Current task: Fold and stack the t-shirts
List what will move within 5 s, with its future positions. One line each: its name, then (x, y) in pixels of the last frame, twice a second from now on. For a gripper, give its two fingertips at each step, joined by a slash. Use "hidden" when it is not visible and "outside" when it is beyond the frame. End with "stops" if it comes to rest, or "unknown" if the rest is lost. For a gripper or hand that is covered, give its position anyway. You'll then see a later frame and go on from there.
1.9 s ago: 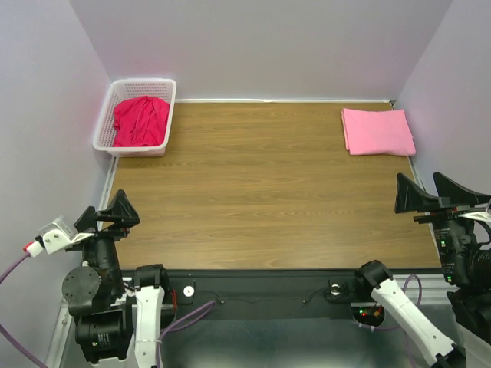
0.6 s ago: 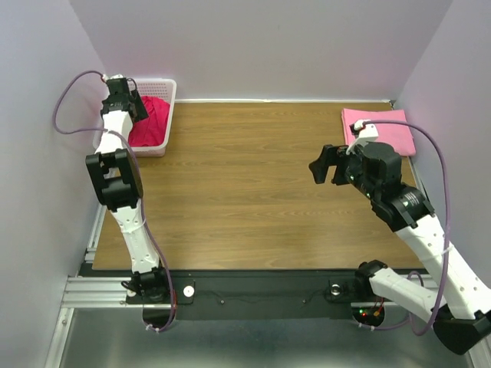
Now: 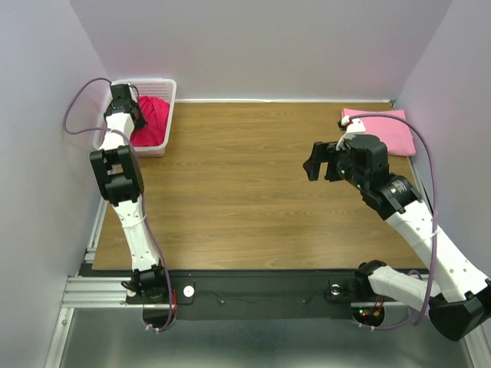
crimson t-shirt: (141, 121) (132, 106) (182, 144) (232, 183) (264, 209) stops
robot's left gripper: (140, 127)/(140, 127) (116, 66)/(116, 66) (231, 52)/(231, 52) (239, 77)/(239, 77) (203, 175)/(219, 174) (257, 194)/(274, 202) (263, 215)/(277, 225) (262, 218)/(266, 221) (260, 215)/(267, 220) (257, 211)/(268, 219) (259, 210)/(270, 218)
robot's right gripper: (305, 163)/(330, 159) (307, 162)/(332, 158) (322, 159)/(348, 155) (331, 156)/(359, 154) (306, 172)/(330, 172) (306, 202)/(328, 205) (319, 204)/(340, 212) (317, 203)/(338, 211) (312, 210)/(330, 216) (323, 223)/(324, 224) (329, 219)/(330, 220)

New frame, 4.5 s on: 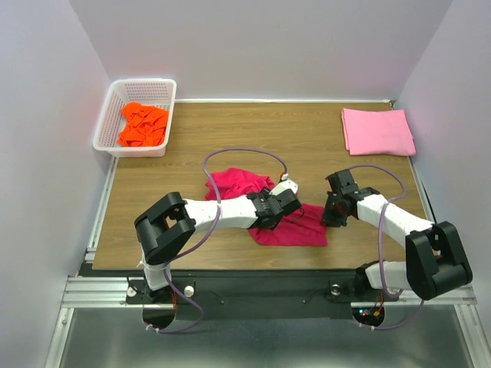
crimson t-shirt: (264, 209) (266, 209) (268, 209) (270, 209) (275, 209) (264, 198) (260, 187) (259, 155) (252, 96) (247, 91) (252, 159)
robot's left gripper: (257, 210)/(268, 218) (259, 211)/(270, 218) (267, 217)/(275, 223) (267, 218)/(272, 222) (260, 208)/(260, 208) (187, 142)/(187, 142) (164, 130)/(164, 130) (162, 91)/(162, 91) (145, 25)/(145, 25) (99, 29)/(99, 29) (79, 42)/(79, 42)
robot's right gripper: (323, 223)/(325, 224) (329, 219)/(330, 220) (329, 219)/(330, 220) (329, 219)/(330, 220) (332, 211)/(332, 212) (338, 190)/(339, 190) (344, 183)/(345, 184) (352, 126)/(352, 126) (369, 57)/(369, 57) (421, 45)/(421, 45) (430, 58)/(430, 58)

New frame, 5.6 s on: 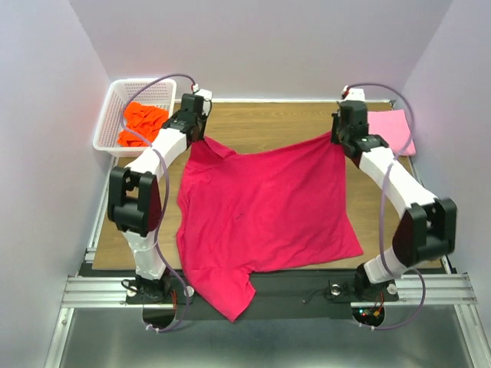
crimson t-shirt: (257, 215) (259, 210) (262, 199) (264, 196) (265, 196) (264, 196) (261, 196) (257, 196) stops
robot's left gripper: (194, 132)/(194, 132) (196, 119)/(196, 119) (198, 119)/(198, 119) (192, 109)/(210, 109) (194, 173)/(207, 171) (200, 194)/(203, 194) (181, 195)/(184, 194) (190, 174)/(202, 171) (210, 147)/(216, 146) (202, 151)/(207, 149) (199, 151)/(208, 149)
robot's right gripper: (339, 131)/(339, 131) (337, 138)/(337, 138) (340, 128)/(340, 128) (334, 122)/(349, 125) (337, 181)/(348, 186) (350, 212)/(356, 218) (352, 214)/(355, 224) (357, 174)/(362, 181) (330, 155)/(332, 156) (330, 163)/(332, 164) (334, 163)/(337, 166)

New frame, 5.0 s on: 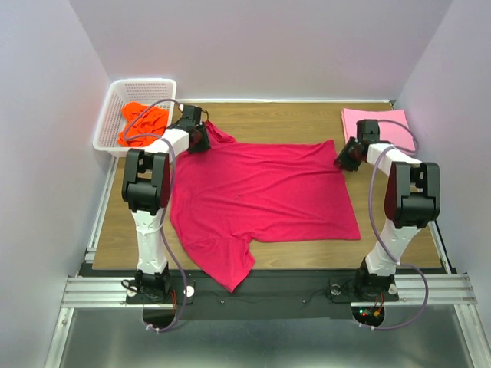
robot's left gripper: (199, 151)/(208, 149) (202, 141)/(213, 139) (216, 138)/(228, 135) (221, 136)/(232, 133) (232, 122)/(242, 120) (229, 124)/(241, 123) (224, 125)/(233, 124) (226, 130)/(235, 129) (240, 131)/(248, 130) (231, 129)/(239, 128) (202, 133)/(210, 131)
robot's right gripper: (334, 163)/(337, 165) (302, 139)/(306, 140) (302, 151)/(320, 156) (310, 154)/(328, 159) (314, 154)/(333, 158) (315, 154)/(333, 158) (314, 154)/(333, 159) (314, 155)/(332, 159) (313, 156)/(332, 161) (314, 157)/(331, 161) (318, 150)/(323, 151)

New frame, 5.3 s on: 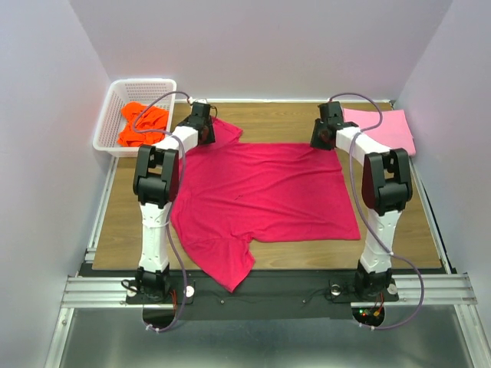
crimson t-shirt: (255, 197) (255, 193) (257, 187) (259, 183) stops
robot's left gripper: (202, 141)/(210, 140) (198, 136)/(205, 135) (198, 128)/(204, 126) (198, 120)/(210, 116) (235, 110)/(246, 109) (266, 133)/(273, 133) (262, 135)/(269, 135) (256, 132)/(263, 132) (251, 130)/(258, 129) (249, 130)/(260, 128) (205, 150)/(220, 147)
robot's right gripper: (314, 146)/(319, 147) (308, 142)/(312, 143) (312, 133)/(321, 136) (315, 130)/(327, 134) (331, 168)/(342, 173) (339, 199)/(346, 203) (339, 214)/(346, 218) (340, 221)/(346, 225) (340, 221)/(346, 226) (340, 205)/(350, 212) (347, 201)/(362, 212)

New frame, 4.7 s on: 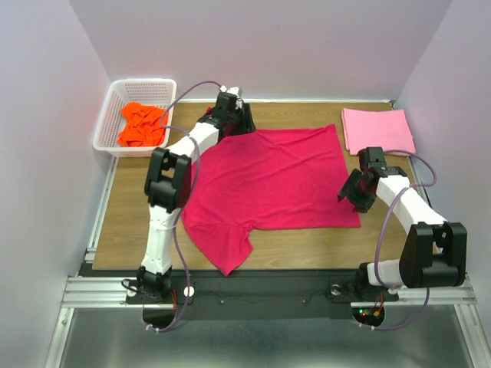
crimson t-shirt: (259, 183) (259, 183) (259, 183) (259, 183) (259, 183) (259, 183) (259, 183) (259, 183) (259, 183) (258, 179) (257, 171)
robot's left gripper: (242, 132)/(255, 130) (183, 192)/(197, 186) (178, 219)/(190, 214) (187, 229)/(197, 224) (179, 229)/(189, 225) (186, 230)/(190, 228) (188, 229)/(188, 229) (189, 228)/(189, 228) (188, 228)/(188, 228) (183, 218)/(183, 218) (180, 204)/(180, 204)
robot's right gripper: (341, 201)/(353, 209) (351, 205)/(365, 216) (351, 208)/(365, 218) (352, 211)/(365, 221) (348, 213)/(361, 223) (348, 214)/(360, 225) (357, 220)/(367, 228) (352, 218)/(361, 226) (355, 222)/(357, 223) (359, 213)/(359, 213) (361, 195)/(361, 195)

